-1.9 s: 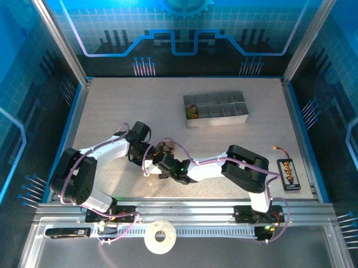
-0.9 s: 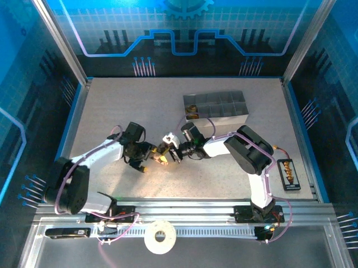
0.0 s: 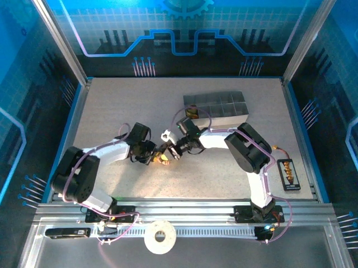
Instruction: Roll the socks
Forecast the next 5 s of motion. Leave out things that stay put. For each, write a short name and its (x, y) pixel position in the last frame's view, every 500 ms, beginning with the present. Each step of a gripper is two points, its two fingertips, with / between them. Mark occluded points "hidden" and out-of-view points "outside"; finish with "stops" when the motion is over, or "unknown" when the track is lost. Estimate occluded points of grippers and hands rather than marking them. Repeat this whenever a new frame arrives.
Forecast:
brown argyle socks: (162, 155) (155, 167) (155, 168) (154, 169) (160, 166) (167, 166) (168, 167) (160, 170) (155, 174) stops
robot's left gripper: (157, 157)/(158, 156) (150, 171)/(151, 169) (152, 171)/(153, 169) (149, 172)/(153, 166) (144, 168)/(152, 154) (156, 170)/(165, 160) (164, 166)/(165, 166) (146, 176)/(148, 174) (148, 176)/(149, 174) (150, 175)/(151, 174) (149, 174)/(154, 168)
robot's right gripper: (164, 157)/(164, 157) (159, 170)/(160, 161) (157, 177)/(159, 165) (158, 170)/(158, 169) (167, 169)/(167, 169) (171, 168)/(171, 168) (171, 167)/(172, 167) (156, 173)/(157, 166) (162, 185)/(165, 173) (156, 179)/(160, 168) (157, 172)/(157, 172)

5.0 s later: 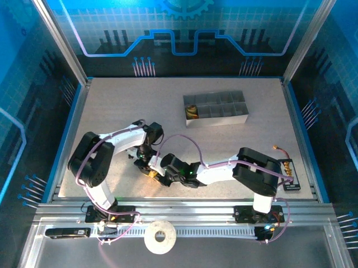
brown argyle socks: (154, 173) (156, 170) (156, 169) (160, 168) (162, 152) (164, 147) (165, 147) (166, 146) (172, 137) (189, 116) (207, 100)
robot's left gripper: (150, 174)/(153, 171) (149, 172)/(160, 155) (153, 178)/(166, 165) (159, 171)/(161, 169) (159, 155)/(162, 152) (164, 150)/(166, 146) (165, 150)/(167, 146) (164, 149)/(166, 146) (163, 152)/(171, 136) (140, 131)/(152, 112) (129, 114)/(144, 106)
robot's right gripper: (156, 174)/(158, 172) (160, 171)/(160, 170) (160, 171)/(160, 171) (160, 174)/(164, 167) (181, 147)/(193, 141) (168, 156)/(178, 155) (163, 149)/(170, 150) (166, 149)/(168, 149) (171, 144)/(173, 144) (199, 115)/(201, 116) (206, 101)/(208, 103)

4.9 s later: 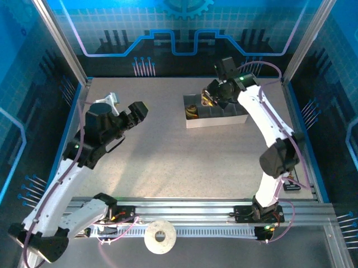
brown argyle socks: (207, 99) (204, 109) (203, 110) stops
robot's left gripper: (130, 115)/(145, 106) (129, 118)/(144, 111) (128, 119)/(144, 113) (128, 119)/(144, 113) (128, 119)/(144, 113) (129, 119)/(144, 113) (129, 120)/(144, 113) (126, 122)/(143, 114) (106, 130)/(125, 117) (103, 150)/(124, 146) (103, 144)/(123, 138)
robot's right gripper: (207, 99)/(208, 101) (201, 107)/(202, 109) (201, 111)/(203, 113) (201, 111)/(202, 112) (199, 106)/(205, 116) (206, 104)/(209, 109) (201, 109)/(202, 111) (203, 102)/(206, 107) (239, 106)/(258, 116) (233, 136)/(252, 135) (230, 129)/(249, 126)

